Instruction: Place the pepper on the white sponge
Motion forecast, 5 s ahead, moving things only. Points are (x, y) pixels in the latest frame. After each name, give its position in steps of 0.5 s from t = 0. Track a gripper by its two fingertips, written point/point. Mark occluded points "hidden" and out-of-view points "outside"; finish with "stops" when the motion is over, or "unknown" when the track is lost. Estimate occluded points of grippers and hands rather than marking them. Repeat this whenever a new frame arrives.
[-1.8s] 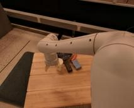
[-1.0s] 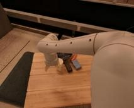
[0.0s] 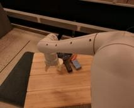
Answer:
robot's right gripper: (48, 71)/(61, 70) (49, 67)/(62, 66) (58, 53)/(71, 51) (64, 52)/(77, 50) (78, 48)/(90, 49) (80, 48)/(92, 49) (85, 53)/(96, 53) (82, 52)/(92, 53) (82, 52)/(92, 53) (79, 53)/(89, 54) (76, 54)/(85, 55)

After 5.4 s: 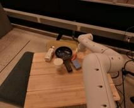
red chili pepper: (74, 57) (74, 57) (74, 57) (75, 57) (76, 57) (80, 56) (82, 53) (81, 56) (80, 61) (78, 64) (82, 66)
blue-grey sponge: (76, 64) (76, 64) (76, 64) (76, 64) (76, 65) (79, 68) (80, 69) stops
robot's right gripper: (75, 54)/(84, 55) (73, 54)/(82, 55) (73, 55)/(82, 55) (74, 56)/(82, 56) (77, 56)/(79, 56) (79, 54)/(80, 54) (83, 49)/(84, 49) (82, 52)/(83, 52) (81, 57)/(81, 57) (78, 60)/(79, 60) (82, 62)/(83, 62)

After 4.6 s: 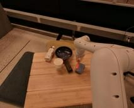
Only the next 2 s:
red chili pepper: (78, 65) (83, 66) (83, 66) (84, 67) (85, 67)
robot's right gripper: (78, 61)/(79, 61) (83, 63)/(84, 63) (83, 63)/(84, 63) (79, 64)/(88, 62) (78, 64)/(90, 62)

